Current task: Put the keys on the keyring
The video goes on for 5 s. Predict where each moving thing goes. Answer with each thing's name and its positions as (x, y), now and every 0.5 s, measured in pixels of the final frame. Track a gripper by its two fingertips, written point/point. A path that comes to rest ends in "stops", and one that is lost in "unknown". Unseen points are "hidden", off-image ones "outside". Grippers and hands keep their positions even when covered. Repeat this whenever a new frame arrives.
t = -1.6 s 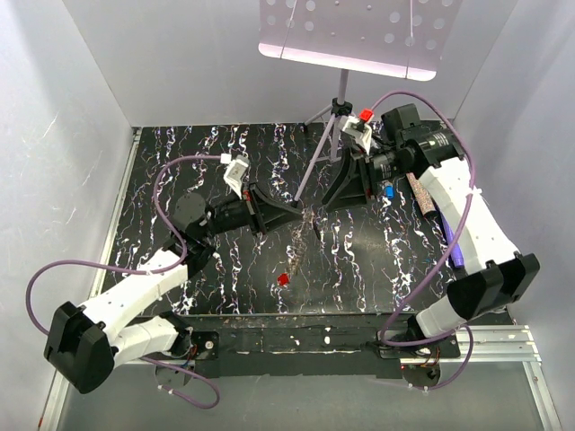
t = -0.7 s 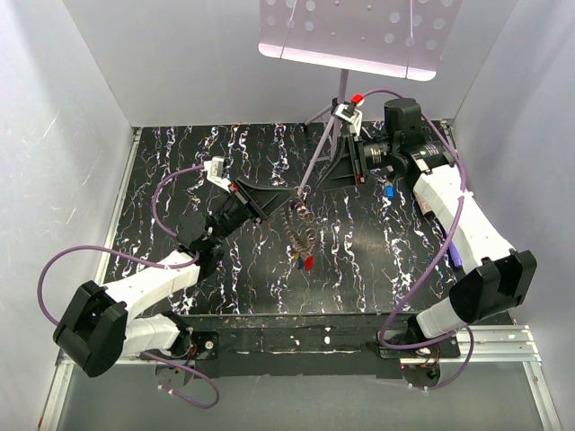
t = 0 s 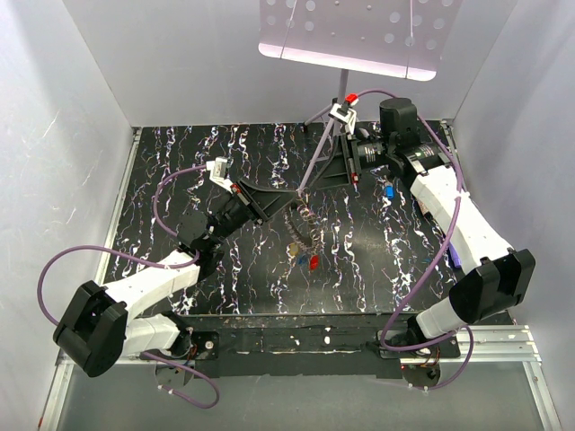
large metal keyring with coloured keys: (303, 229) (304, 226) (303, 224) (297, 223) (293, 215) (296, 221) (299, 226) (300, 228) (299, 226) (300, 229) (306, 238)
robot's right gripper: (309, 187)/(308, 187) (306, 188)/(306, 187) (306, 190)/(306, 190) (301, 198)/(301, 198) (304, 198)/(304, 198) (309, 196)/(309, 196) (308, 200)/(306, 196) (304, 202)/(303, 199) (303, 202)/(302, 199) (301, 202)/(301, 202) (305, 207)/(305, 207)

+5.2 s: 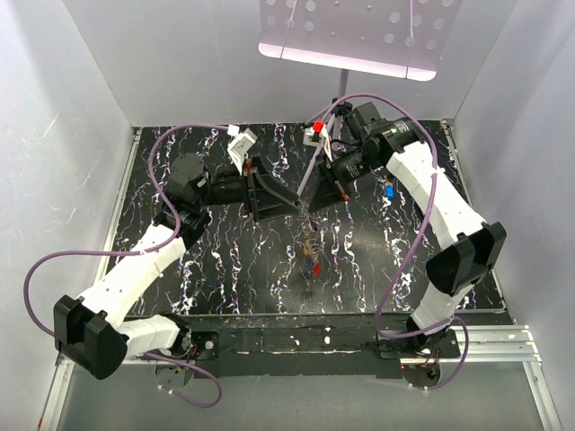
large metal keyring with coloured keys: (310, 241) (300, 232) (297, 244) (302, 246) (301, 238) (301, 243) (299, 225) (294, 200) (259, 192) (216, 185) (210, 179)
robot's left gripper: (298, 197)/(299, 207) (297, 213)/(300, 222) (300, 210)/(301, 216) (301, 212)/(302, 216) (301, 215)/(302, 218) (301, 218)/(302, 219) (293, 201)/(293, 202) (289, 181)/(289, 182) (254, 163)/(255, 163) (212, 168)/(214, 168) (182, 152)/(195, 150)
robot's right gripper: (308, 210)/(308, 210) (305, 211)/(305, 211) (302, 214)/(302, 214) (303, 216)/(303, 216) (302, 215)/(302, 215) (303, 217)/(301, 212) (324, 191)/(321, 181) (327, 190)/(324, 181) (353, 204)/(354, 196) (363, 205)/(366, 198) (369, 205)/(372, 197)

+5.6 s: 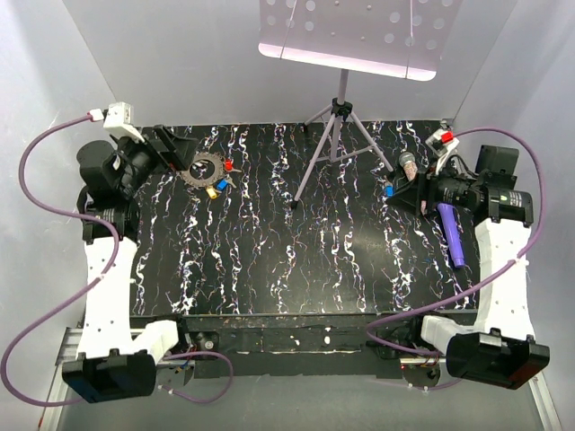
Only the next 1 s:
robot's left gripper: (167, 142)/(197, 140) (188, 178)/(219, 184) (183, 198)/(215, 205)
robot's right gripper: (386, 199)/(396, 190) (401, 187)/(422, 181) (410, 191)/(436, 192)

